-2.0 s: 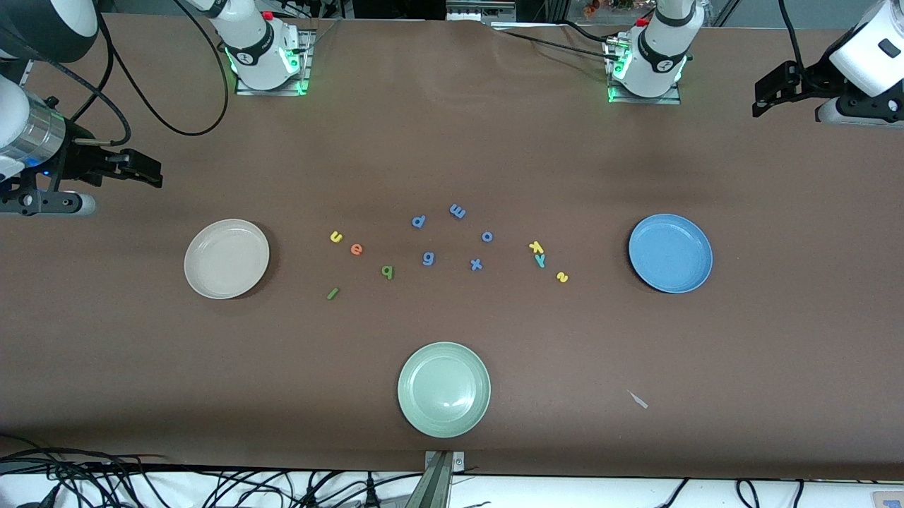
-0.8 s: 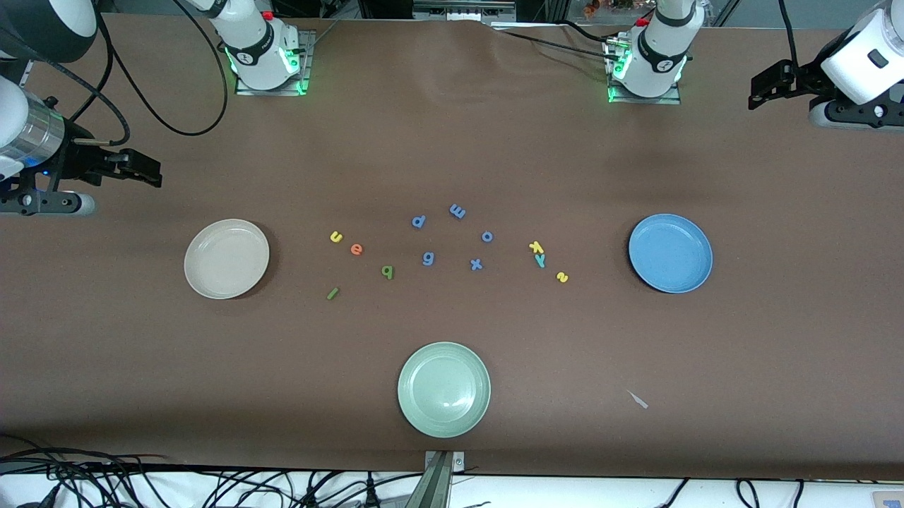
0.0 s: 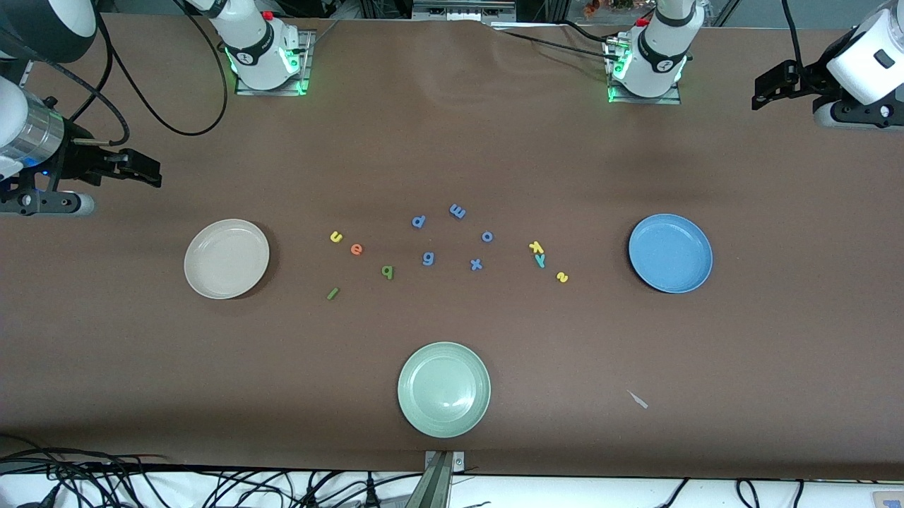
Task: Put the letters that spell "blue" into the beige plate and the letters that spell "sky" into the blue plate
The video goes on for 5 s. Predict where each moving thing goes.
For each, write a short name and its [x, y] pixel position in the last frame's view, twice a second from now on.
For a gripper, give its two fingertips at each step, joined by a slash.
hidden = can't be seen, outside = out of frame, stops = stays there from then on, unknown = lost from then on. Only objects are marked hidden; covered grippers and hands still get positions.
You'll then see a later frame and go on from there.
robot's left gripper: [753, 103]/[808, 106] [756, 103]/[813, 106] [756, 107]/[812, 110] [758, 110]/[815, 114] [762, 122]/[819, 125] [777, 122]/[833, 123] [770, 122]/[826, 124] [768, 130]/[824, 132] [698, 177]/[744, 185] [615, 212]/[654, 222] [561, 240]/[597, 245]
robot's right gripper: [103, 181]/[158, 182] [101, 180]/[155, 182] [101, 180]/[155, 182] [101, 180]/[155, 182] [101, 180]/[155, 182] [101, 180]/[155, 182] [101, 180]/[155, 182] [101, 180]/[155, 182] [103, 181]/[157, 182] [139, 206]/[189, 205] [247, 269]/[284, 284]

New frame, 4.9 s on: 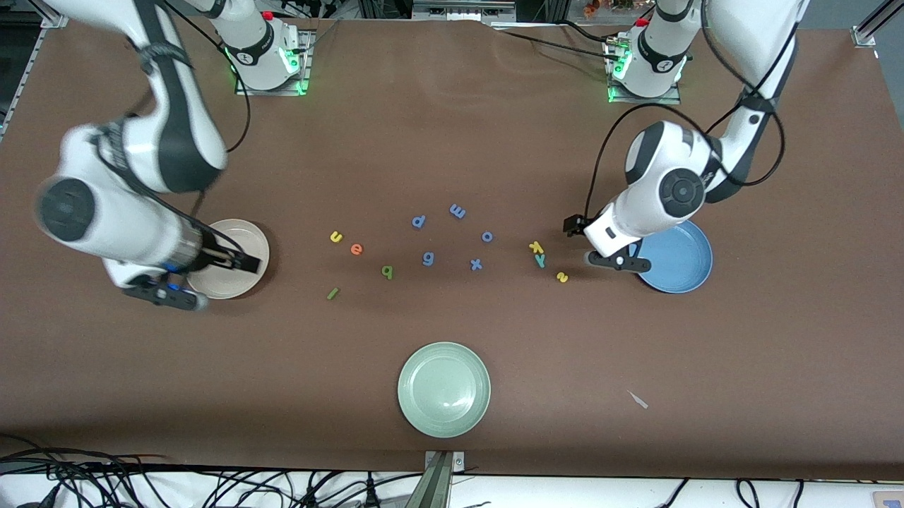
green letter l: [333, 294] [333, 294] hidden hidden hidden [307, 274] [269, 246] [240, 234] stops
yellow letter s: [562, 277] [562, 277] hidden hidden hidden hidden [630, 271] [644, 252] [653, 240] stops
robot's left gripper: [568, 232]/[605, 237] [556, 254]/[592, 259] [549, 265]/[582, 269] [546, 271]/[578, 274] [553, 274]/[570, 276] [555, 274]/[565, 276] [586, 274]/[597, 276] [653, 237]/[665, 240] [625, 232]/[654, 244] [551, 229]/[581, 237] [521, 248]/[547, 253]
robot's right gripper: [213, 256]/[255, 267] [288, 283]/[318, 306] [320, 291]/[346, 315] [334, 293]/[348, 306] [340, 298]/[345, 302] [322, 282]/[327, 286] [257, 235]/[264, 238] [222, 234]/[228, 235] [241, 241]/[270, 251] [297, 240]/[327, 259] [315, 231]/[342, 250]

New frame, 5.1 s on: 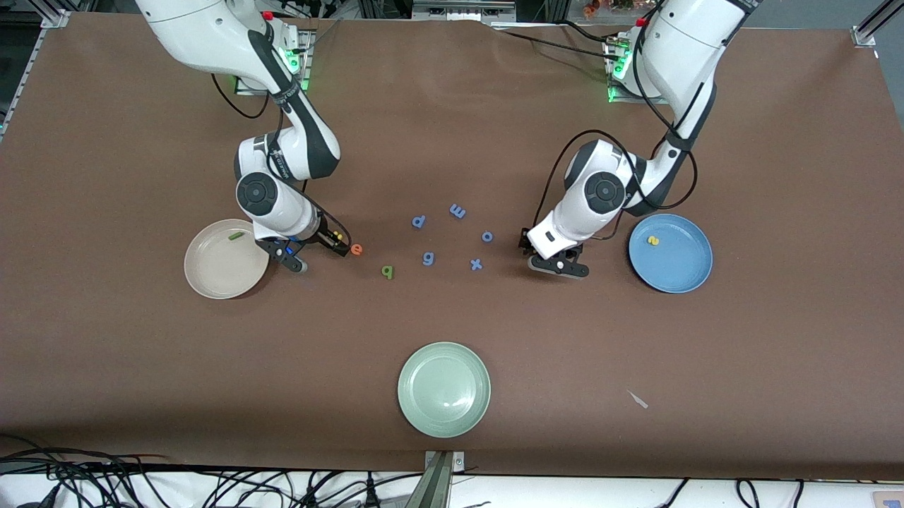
yellow letter u: [336, 237] [336, 237] [336, 237] [332, 236] [257, 233] [257, 253] hidden [257, 254] stops
teal letter y: hidden hidden hidden hidden hidden [660, 246] [649, 252] hidden [643, 255] stops
robot's left gripper: [523, 250]/[548, 255] [526, 255]/[547, 259] [531, 256]/[544, 259] [534, 259]/[543, 260] [620, 257]/[630, 261] [656, 238]/[665, 243] [638, 235]/[665, 249] [591, 234]/[619, 246] [515, 230]/[542, 238] [521, 238]/[539, 243] [527, 242]/[537, 244]
robot's right gripper: [316, 229]/[343, 249] [321, 231]/[340, 245] [328, 236]/[335, 241] [321, 232]/[329, 236] [247, 230]/[256, 234] [227, 236]/[248, 242] [273, 235]/[307, 248] [321, 237]/[352, 254] [338, 239]/[367, 256] [346, 242]/[366, 253] [354, 247]/[363, 252]

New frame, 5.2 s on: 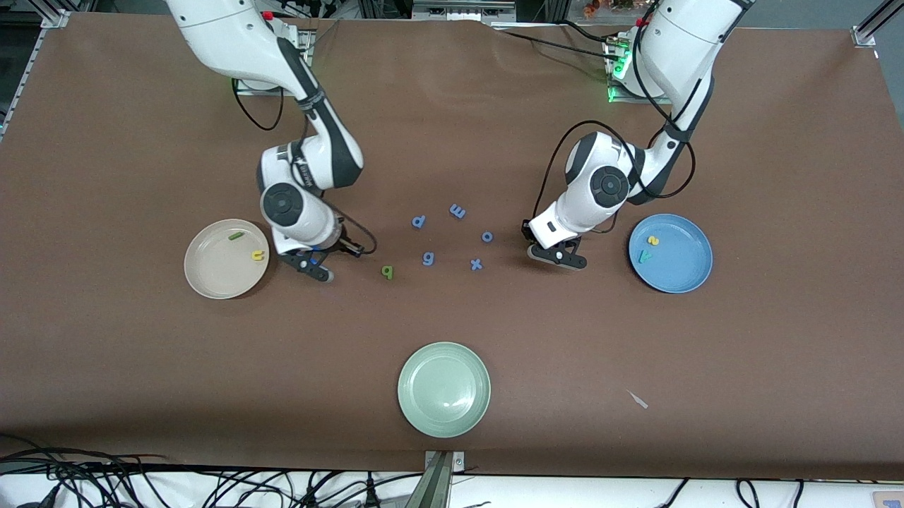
green letter b: [387, 271] [387, 271] [387, 271] [387, 271] hidden hidden hidden hidden hidden hidden [242, 261]
robot's left gripper: [529, 242]/[535, 244] [535, 250]/[541, 252] [558, 258]/[564, 260] [531, 251]/[553, 257] [522, 254]/[544, 259] [524, 256]/[540, 260] [527, 257]/[536, 259] [534, 262]/[541, 264] [533, 260]/[549, 264] [520, 252]/[541, 257] [522, 251]/[542, 257]
robot's right gripper: [343, 245]/[352, 250] [262, 244]/[273, 246] [238, 245]/[262, 248] [306, 254]/[344, 254] [344, 267]/[381, 267] [361, 272]/[396, 272] [371, 271]/[403, 271] [382, 274]/[392, 274] [325, 268]/[336, 268] [238, 253]/[249, 253] [221, 248]/[240, 249]

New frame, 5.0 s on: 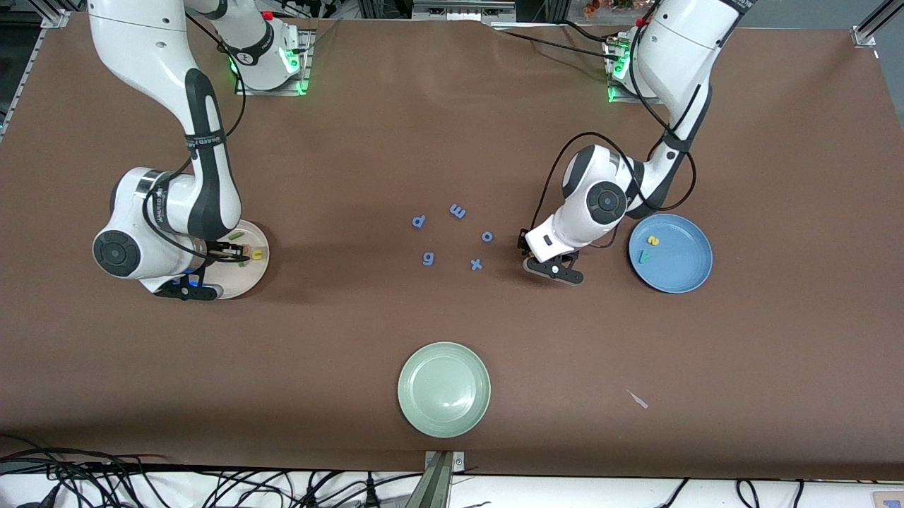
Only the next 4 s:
robot's left gripper: [522, 251]/[542, 257] [520, 250]/[538, 256] [526, 254]/[535, 257] [624, 253]/[632, 257] [652, 226]/[671, 234] [659, 212]/[695, 227] [718, 148]/[767, 168] [732, 134]/[787, 142] [715, 123]/[771, 133]
robot's right gripper: [221, 248]/[240, 249] [217, 249]/[256, 250] [215, 249]/[255, 250] [197, 233]/[243, 228] [143, 175]/[196, 171] [103, 155]/[159, 154] stops

